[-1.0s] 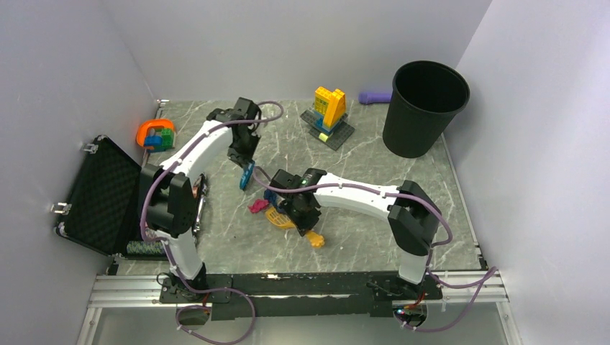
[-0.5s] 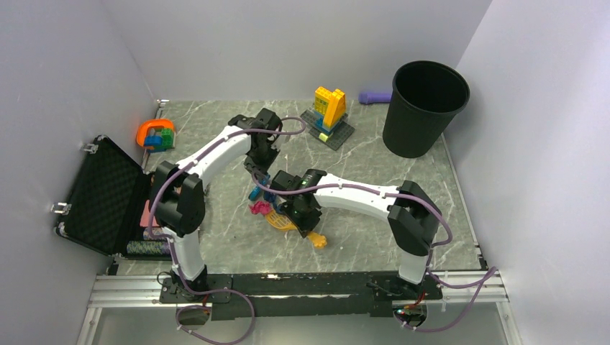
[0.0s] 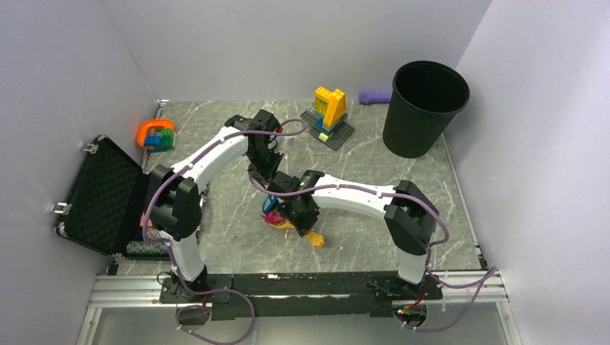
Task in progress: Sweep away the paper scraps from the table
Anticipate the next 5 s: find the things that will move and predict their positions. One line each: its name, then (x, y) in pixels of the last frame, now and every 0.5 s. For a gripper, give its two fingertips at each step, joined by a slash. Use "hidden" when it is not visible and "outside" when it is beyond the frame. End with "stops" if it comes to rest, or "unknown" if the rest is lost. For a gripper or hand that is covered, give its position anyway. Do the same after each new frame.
blue hand brush: (269, 197) (273, 184) (262, 161) (217, 153) (217, 157) (219, 159) (218, 160) (218, 160) (223, 161) (239, 170) (258, 182)
orange slotted scoop: (291, 223) (293, 224) (292, 218) (297, 165) (382, 91) (413, 90) (426, 84) (422, 96) (402, 64) (366, 108) (327, 175)
pink paper scrap: (273, 217) (278, 215) (277, 210) (285, 152) (379, 72) (429, 88) hidden hidden hidden hidden hidden
dark blue paper scrap: (280, 208) hidden hidden (295, 151) (385, 81) hidden hidden hidden hidden hidden hidden
robot's left gripper: (271, 190)/(271, 190) (270, 181)/(270, 181) (258, 159)/(258, 159) (214, 154)/(215, 154) (216, 161)/(216, 161) (217, 164)/(217, 164) (216, 164)/(216, 164) (216, 164)/(216, 164) (219, 164)/(220, 164) (238, 166)/(238, 166) (256, 181)/(256, 181)
robot's right gripper: (303, 233)/(306, 231) (306, 235)/(309, 233) (305, 233)/(308, 230) (305, 185)/(309, 183) (377, 112)/(381, 114) (411, 104)/(411, 108) (416, 92)/(414, 95) (411, 107)/(409, 111) (404, 81)/(404, 83) (320, 171)/(323, 171) (314, 208)/(330, 204)

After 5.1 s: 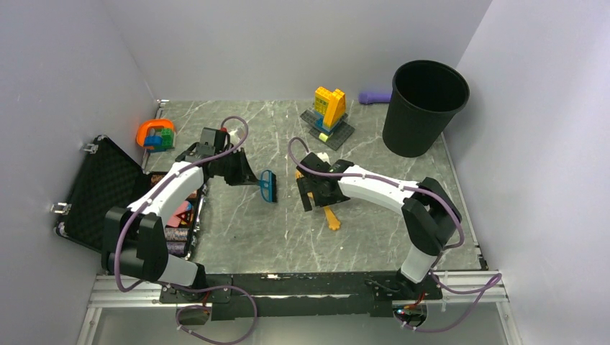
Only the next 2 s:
robot's left gripper: (257, 182)/(258, 182) (257, 185)/(271, 181) (227, 161)/(252, 160) (197, 171)/(226, 171) (200, 176)/(228, 174)
robot's right gripper: (311, 208)/(337, 200) (312, 191)/(340, 186) (318, 178)/(347, 173) (345, 166)/(376, 166) (346, 169)/(376, 170)

